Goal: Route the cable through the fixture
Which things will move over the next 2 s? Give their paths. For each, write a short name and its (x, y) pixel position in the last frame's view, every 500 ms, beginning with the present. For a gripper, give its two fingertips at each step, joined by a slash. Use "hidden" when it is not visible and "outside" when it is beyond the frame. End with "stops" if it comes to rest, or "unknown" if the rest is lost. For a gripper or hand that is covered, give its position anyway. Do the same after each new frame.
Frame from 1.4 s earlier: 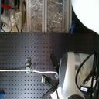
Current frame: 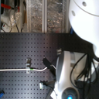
white cable: (49, 66) (49, 63) (49, 59) (48, 58) (48, 58)
robot's right gripper: (59, 48)/(59, 47) (52, 46)/(53, 46) (55, 43)/(55, 42) (54, 41)/(54, 40) (52, 42)/(53, 41)

